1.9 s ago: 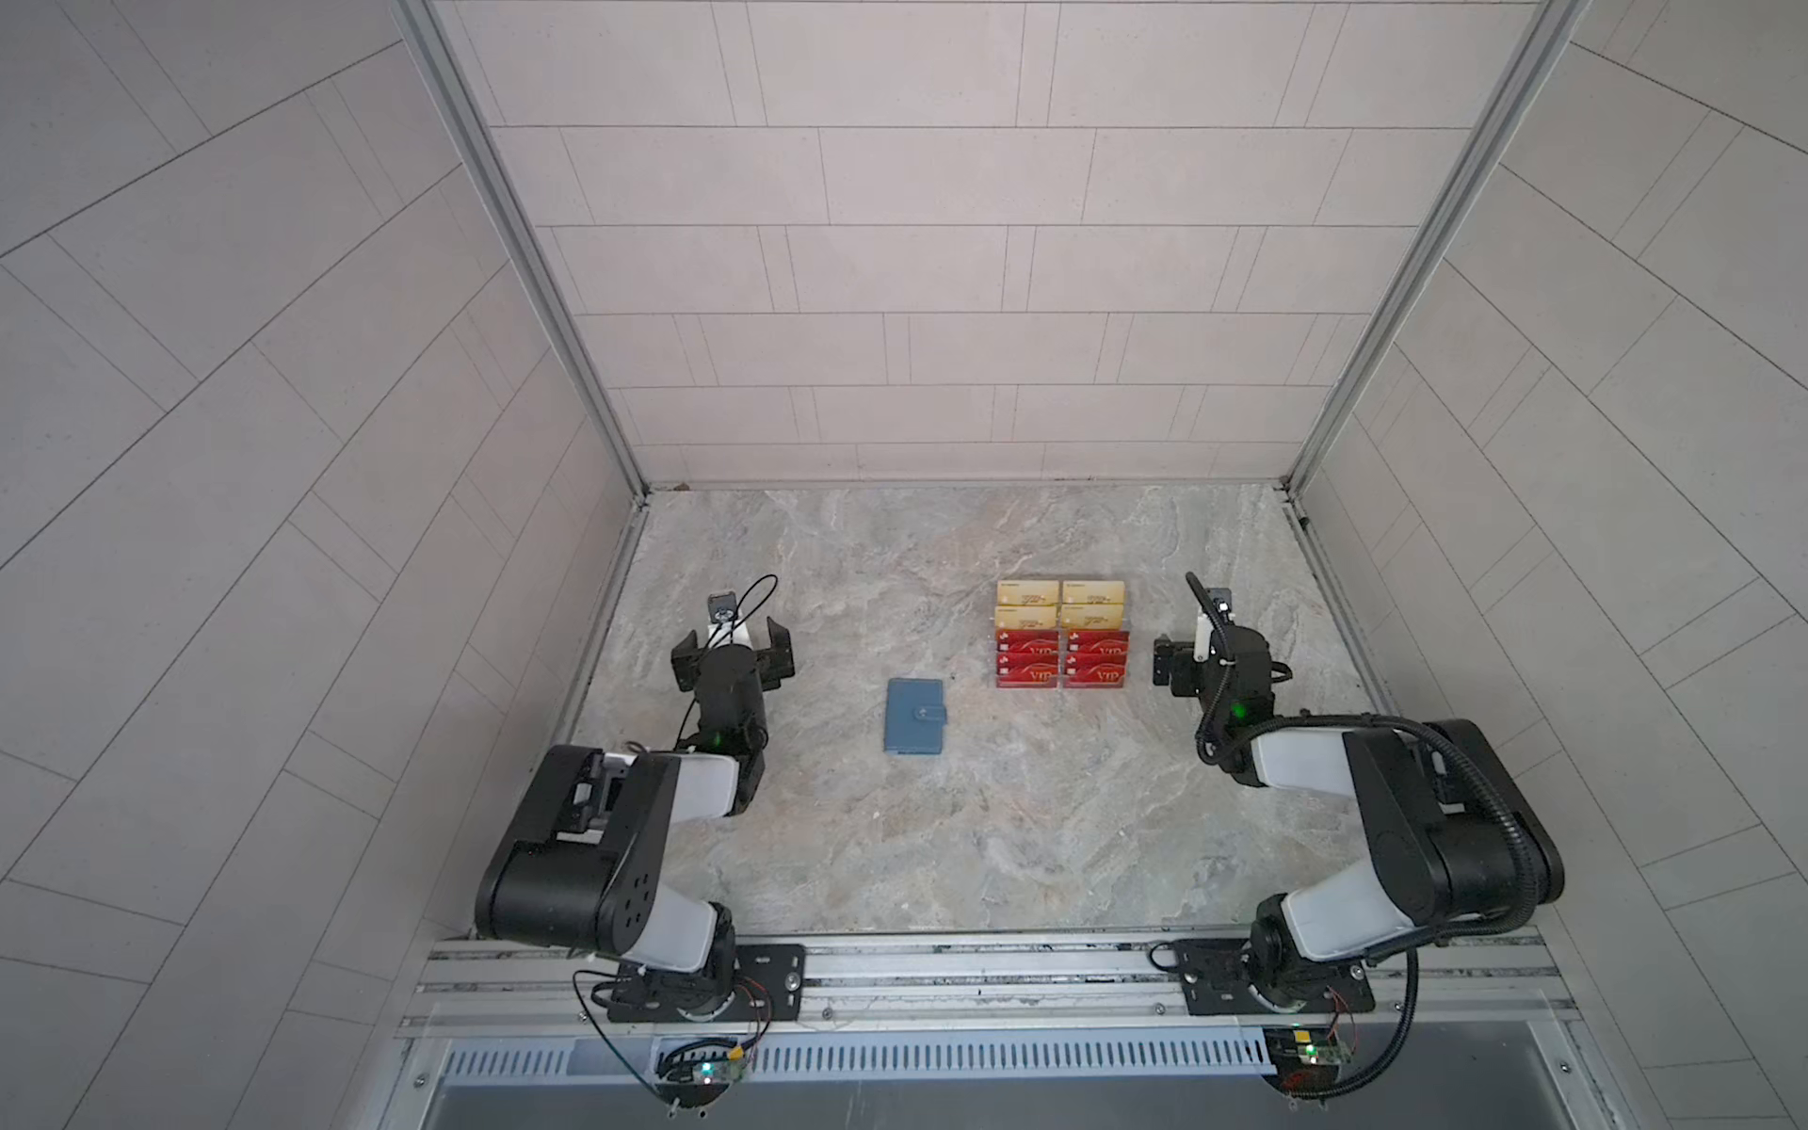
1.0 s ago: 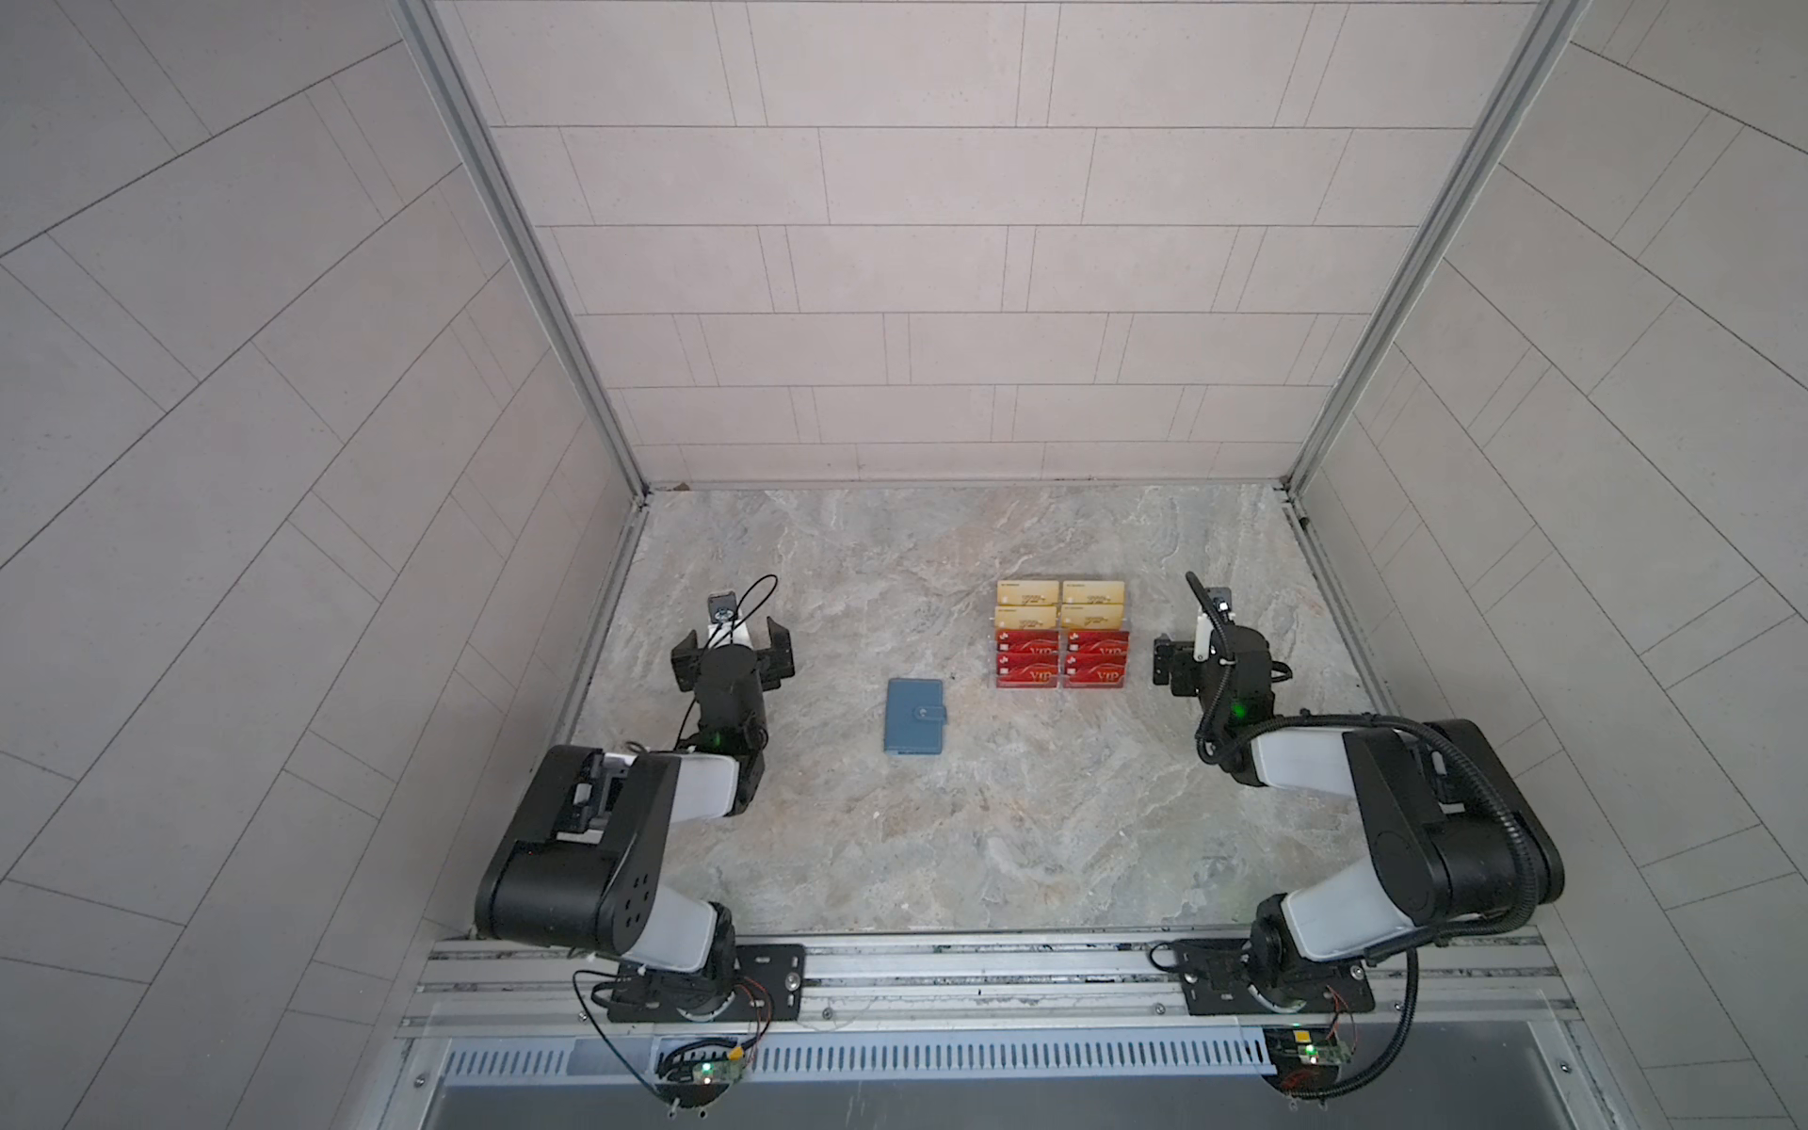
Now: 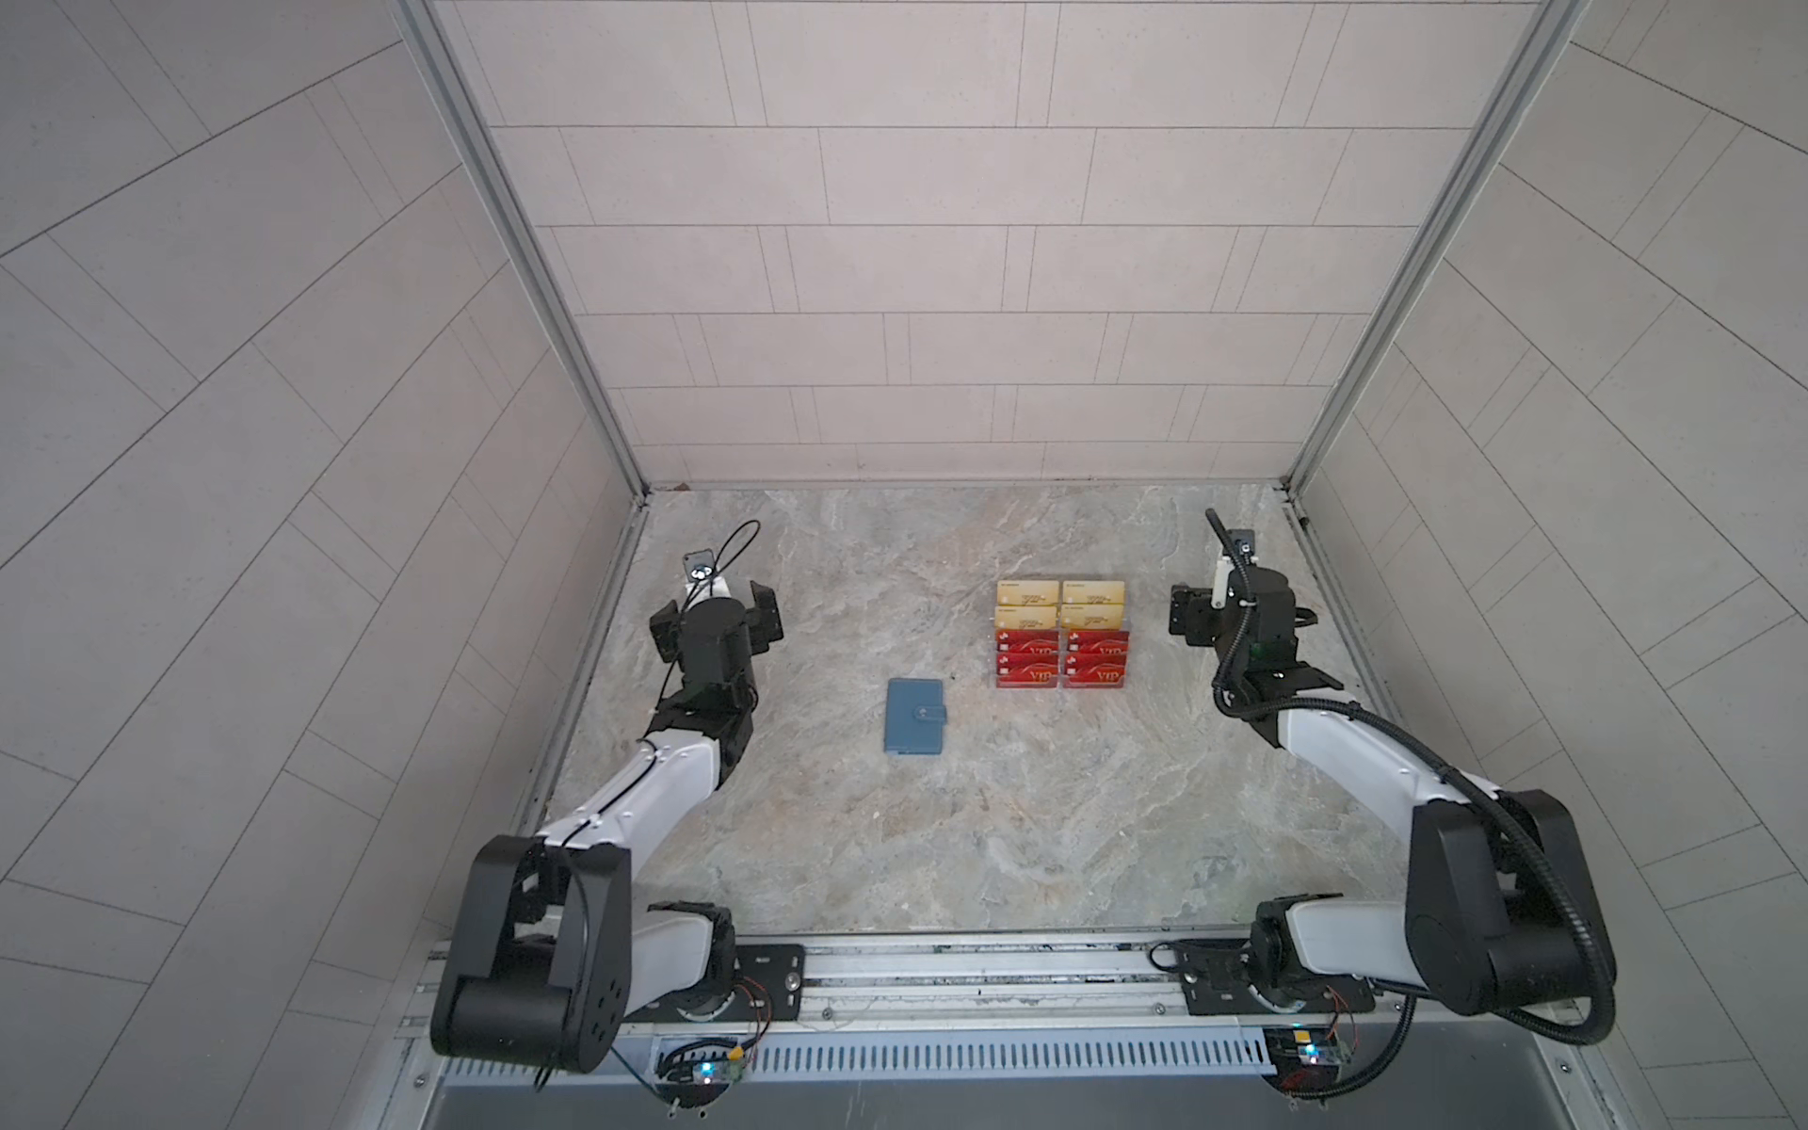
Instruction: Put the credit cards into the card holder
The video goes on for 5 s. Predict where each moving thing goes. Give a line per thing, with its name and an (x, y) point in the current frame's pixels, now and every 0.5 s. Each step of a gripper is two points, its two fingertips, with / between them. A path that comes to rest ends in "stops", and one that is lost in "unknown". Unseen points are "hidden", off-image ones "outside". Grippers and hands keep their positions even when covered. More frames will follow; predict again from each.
blue card holder: (915, 715) (915, 715) (915, 715) (915, 715) (915, 715) (913, 715) (912, 715) (915, 710) (921, 702) (936, 690) (941, 681)
left gripper: (675, 599)/(754, 582) (757, 612)/(798, 619) (839, 624)/(842, 655) (865, 651)/(868, 674) (891, 678)/(894, 693) (903, 700)/(910, 703) (902, 706)/(912, 703) (908, 702)/(915, 699) (915, 693)/(919, 691) (930, 681)/(933, 679) (933, 673)/(936, 670)
right gripper: (1178, 588)/(1260, 588) (1123, 610)/(1168, 593) (1068, 633)/(1076, 599) (1013, 666)/(1020, 638) (957, 699)/(963, 677) (931, 716)/(939, 696) (929, 718)/(938, 698) (929, 715)/(938, 696) (929, 693)/(938, 674) (931, 684)/(942, 664) (937, 695)/(948, 678)

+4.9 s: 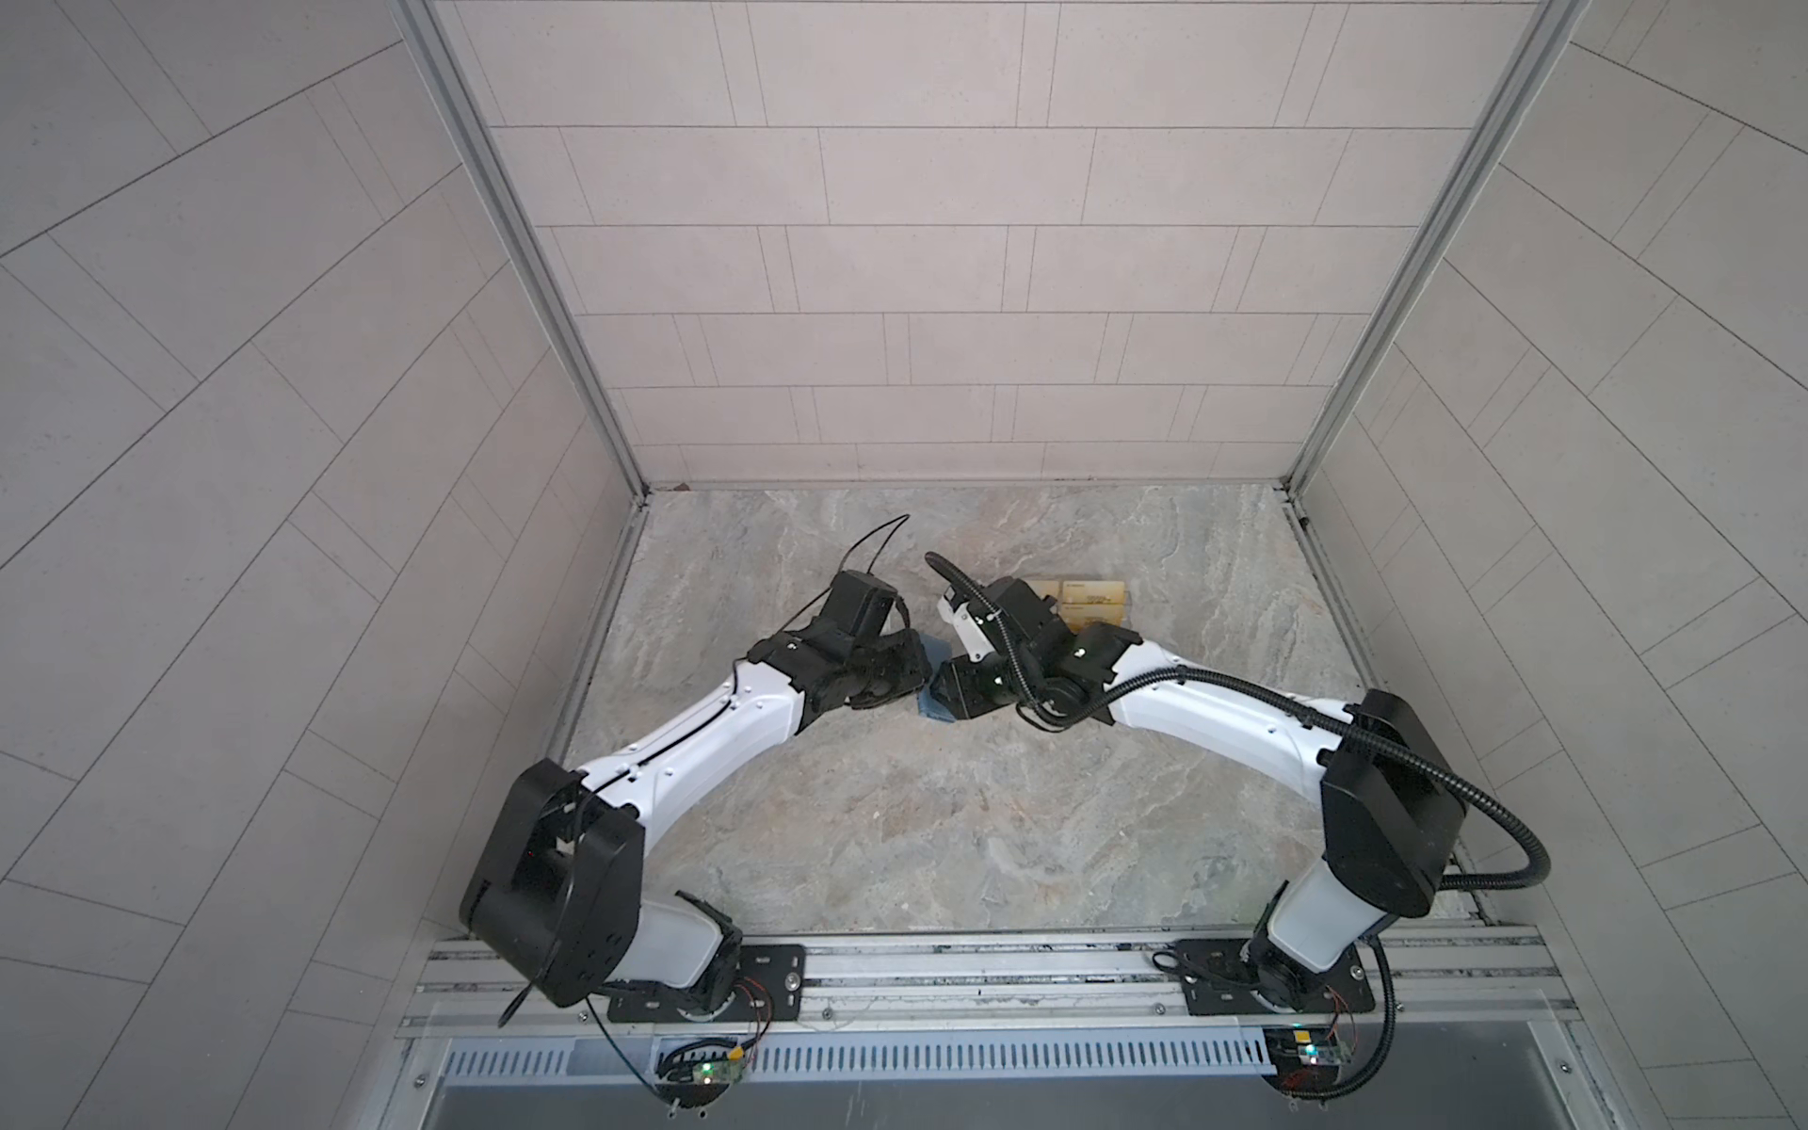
blue card holder: (941, 681) (943, 683) (945, 685) (953, 685) (948, 675) (953, 665) (971, 660) (984, 650) stops
left gripper: (932, 672)/(935, 670) (934, 674)/(937, 672) (937, 677)/(940, 674) (946, 678)/(949, 675) (940, 670)/(945, 667) (945, 660)/(951, 657) (961, 655)/(967, 652) (973, 645)/(979, 642) stops
right gripper: (935, 695)/(946, 678) (943, 693)/(952, 678) (950, 690)/(957, 680) (974, 686)/(980, 677) (1002, 665)/(1008, 655) (965, 650)/(964, 641) (998, 655)/(995, 646) (1029, 658)/(1026, 650) stops

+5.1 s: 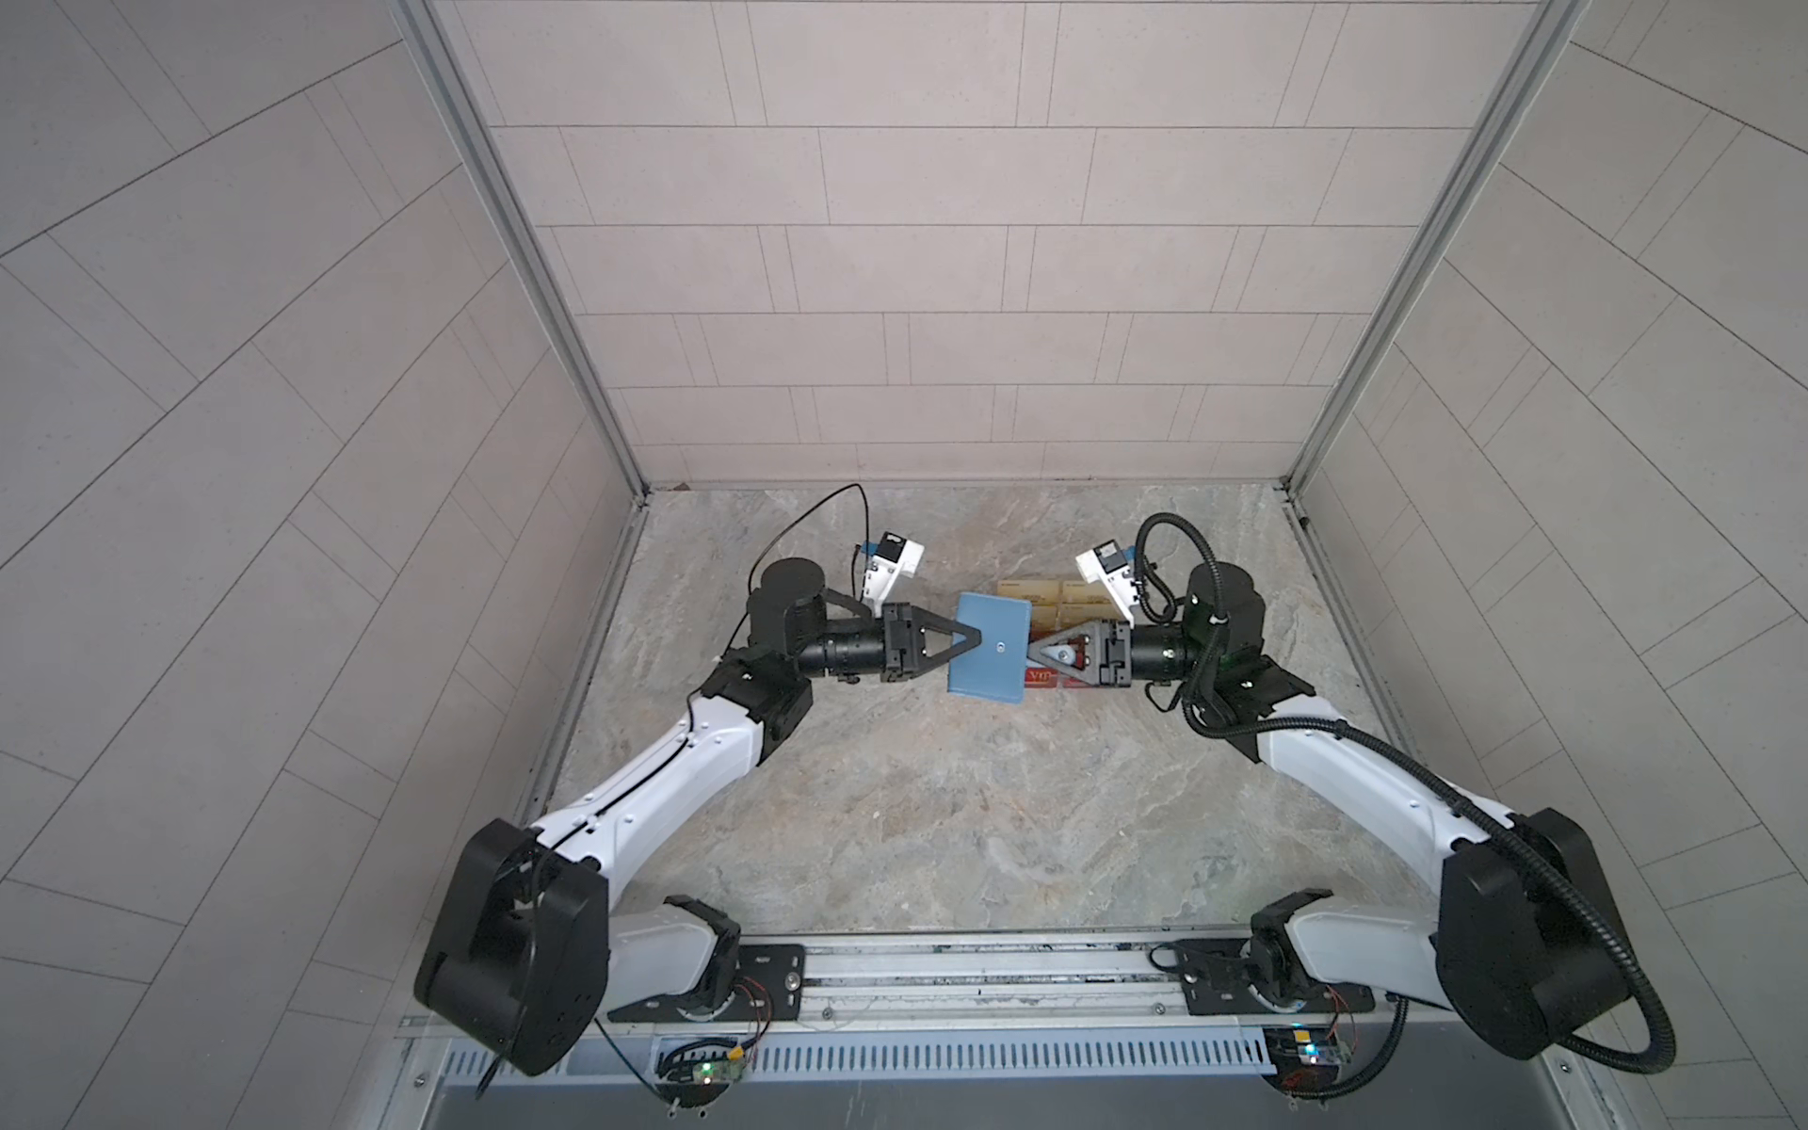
left gripper: (977, 638)/(983, 636) (975, 636)/(983, 633) (981, 638)/(989, 635) (989, 641)/(996, 638) (997, 644)/(1003, 641) (1014, 663)/(1033, 640) (1026, 678)/(1054, 639) (1014, 680)/(1042, 641) (1006, 679)/(1036, 639) (1001, 676)/(1029, 640) (998, 672)/(1019, 643)

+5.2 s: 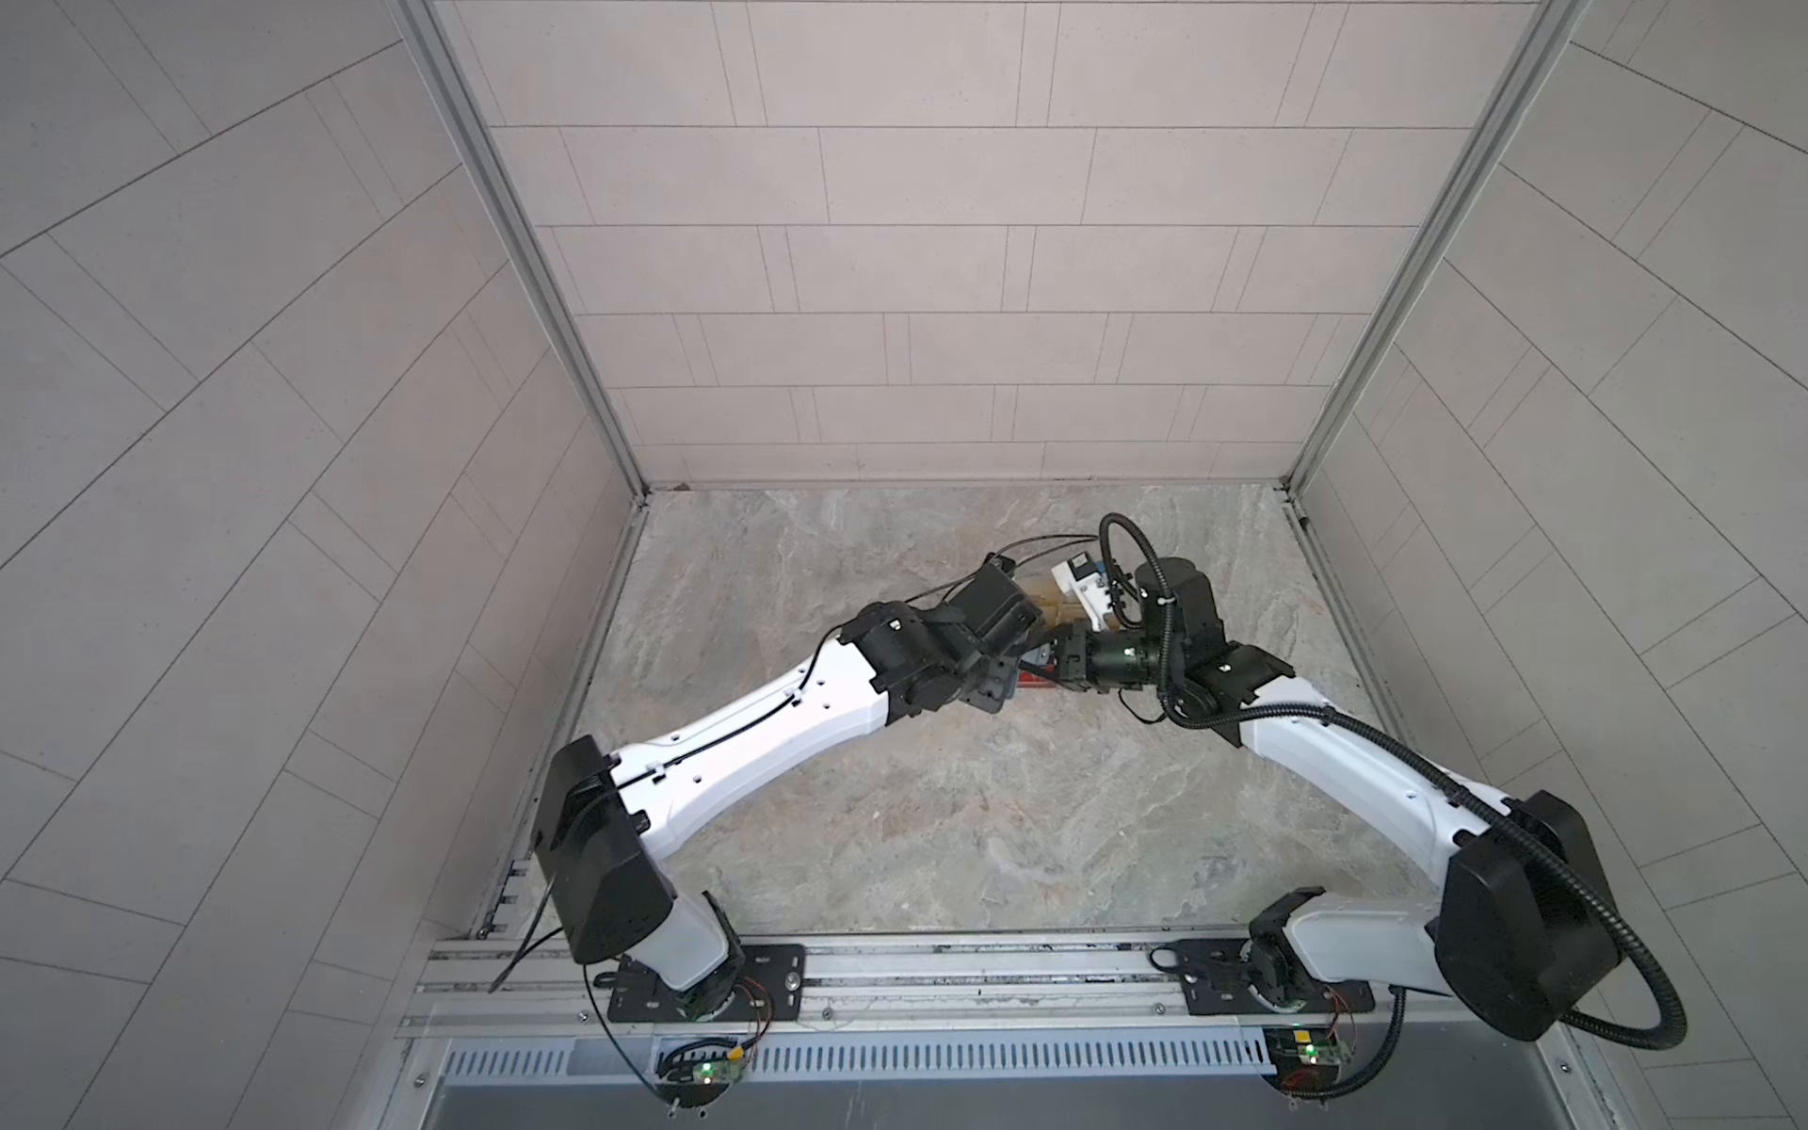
blue card holder: hidden (998, 660) (988, 658) (970, 669) (954, 673) stops
left gripper: (997, 670)/(1014, 644) (991, 654)/(997, 649) (973, 653)/(978, 650) (951, 665)/(955, 662) (937, 664)/(943, 662) (930, 660)/(936, 657) (927, 658)/(932, 655) (928, 658)/(934, 655) (933, 660)/(939, 657) stops
right gripper: (1017, 661)/(1017, 655) (1013, 662)/(1013, 656) (1007, 667)/(1007, 662) (1001, 682)/(1001, 677) (994, 683)/(994, 677) stops

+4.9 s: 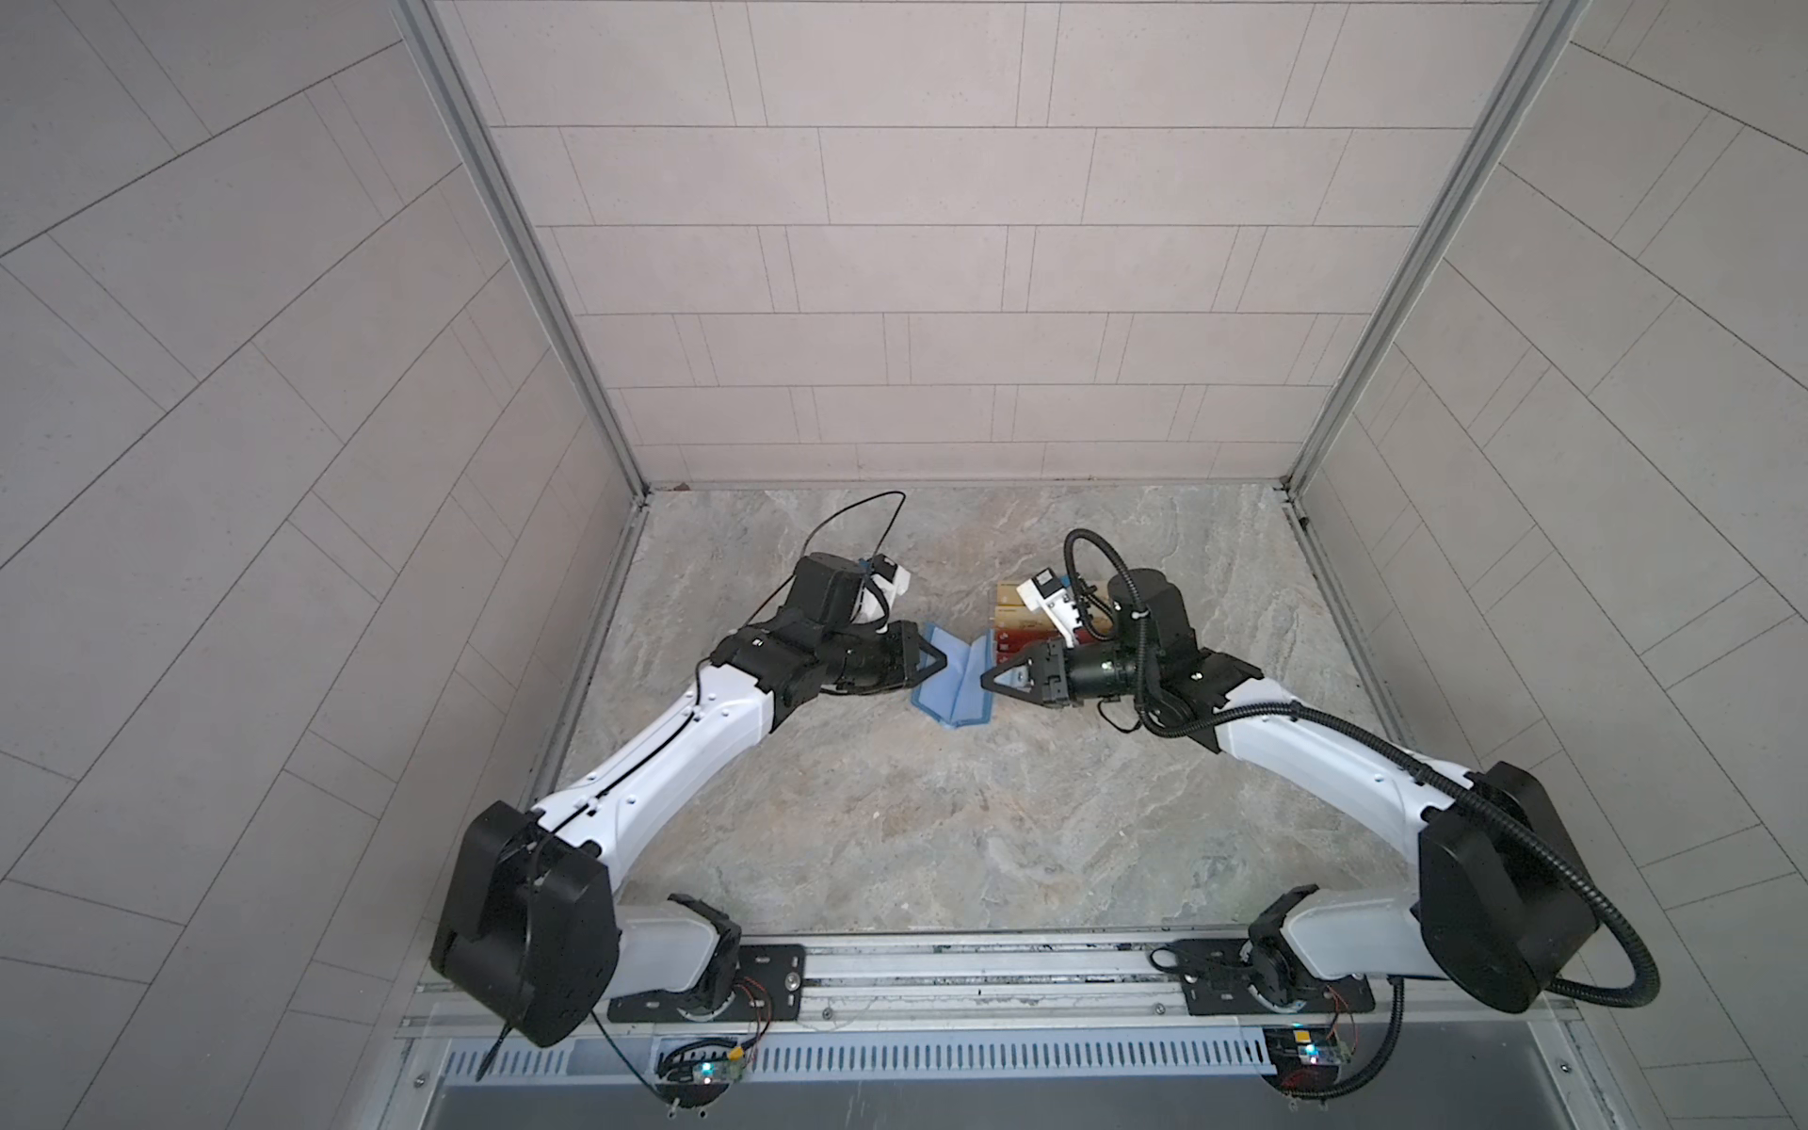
blue card holder: (955, 678) (958, 684) (972, 729) (969, 754) stops
left gripper: (944, 664)/(949, 661) (935, 670)/(941, 667) (944, 706)/(949, 701) (938, 732)/(944, 726) (929, 737)/(935, 734) (927, 715)/(935, 709) (958, 743)/(963, 740) (946, 759)/(952, 756) (940, 771)/(945, 768) (972, 753)/(978, 750) (986, 754)/(992, 751)
right gripper: (980, 684)/(980, 675) (1003, 681)/(1000, 672) (1011, 661)/(1009, 653) (975, 732)/(972, 726) (972, 763)/(972, 757) (946, 749)/(946, 743) (955, 732)/(955, 726) (974, 753)/(974, 747) (989, 768)/(989, 763) stops

